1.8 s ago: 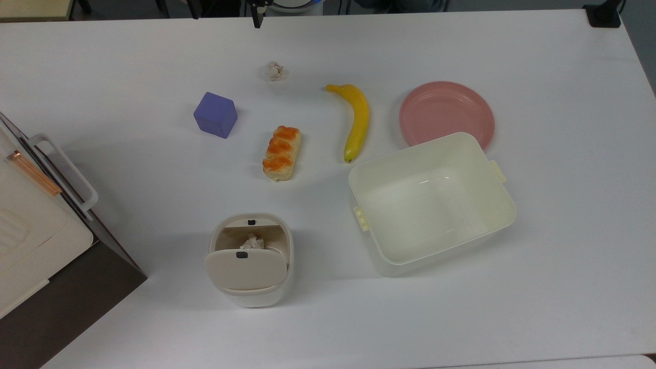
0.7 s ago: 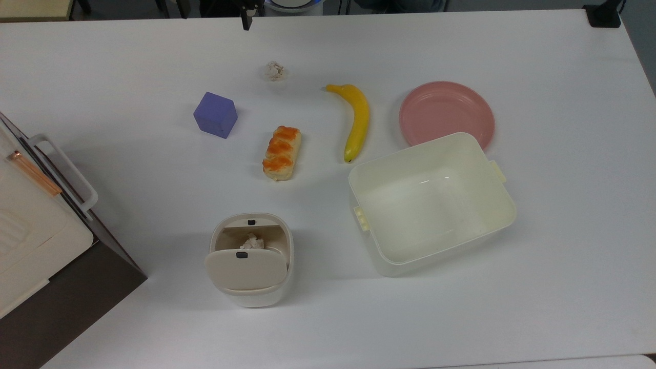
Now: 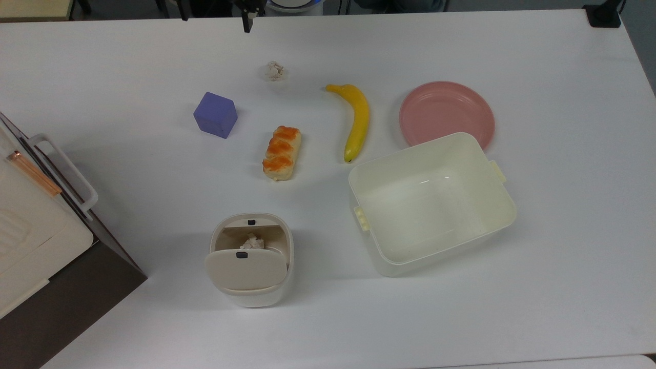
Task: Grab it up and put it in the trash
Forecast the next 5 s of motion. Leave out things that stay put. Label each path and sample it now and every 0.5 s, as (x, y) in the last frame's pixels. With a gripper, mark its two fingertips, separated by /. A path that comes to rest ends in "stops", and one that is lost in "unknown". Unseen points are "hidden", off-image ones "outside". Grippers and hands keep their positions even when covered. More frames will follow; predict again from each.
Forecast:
gripper: (190, 18)/(246, 29) (186, 20)/(243, 32) (195, 26)/(252, 37) (197, 26)/(254, 36) (203, 17)/(260, 26) (218, 20)/(274, 28) (239, 39)/(287, 40) (236, 43)/(278, 41) (241, 47)/(279, 42) (258, 67)/(289, 46) (257, 66)/(285, 40)

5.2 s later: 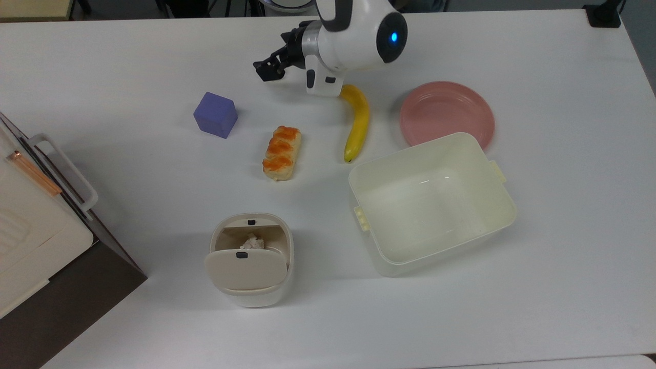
crumpled white paper ball: (274, 71) (274, 71) (274, 70) (275, 71) (274, 82) (273, 125) (256, 193) (227, 226) (243, 245) hidden hidden
gripper: (258, 66)/(284, 40) (264, 74)/(285, 49) (267, 69)/(274, 62) (269, 69)/(272, 65) (269, 73)/(273, 71) (267, 111)/(273, 111) (249, 189)/(255, 190) (218, 221)/(225, 221) (241, 240)/(247, 241) (229, 240)/(263, 243) (206, 213)/(264, 220)

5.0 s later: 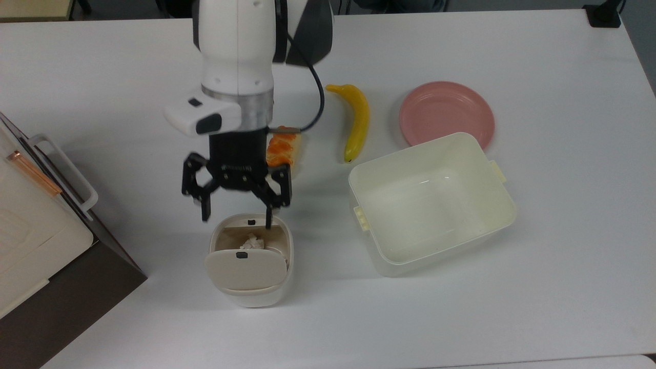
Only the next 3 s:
gripper: (209, 219)/(266, 226) (204, 81)/(263, 94) outside outside outside/(271, 4) outside/(271, 3) (219, 3)/(273, 18)

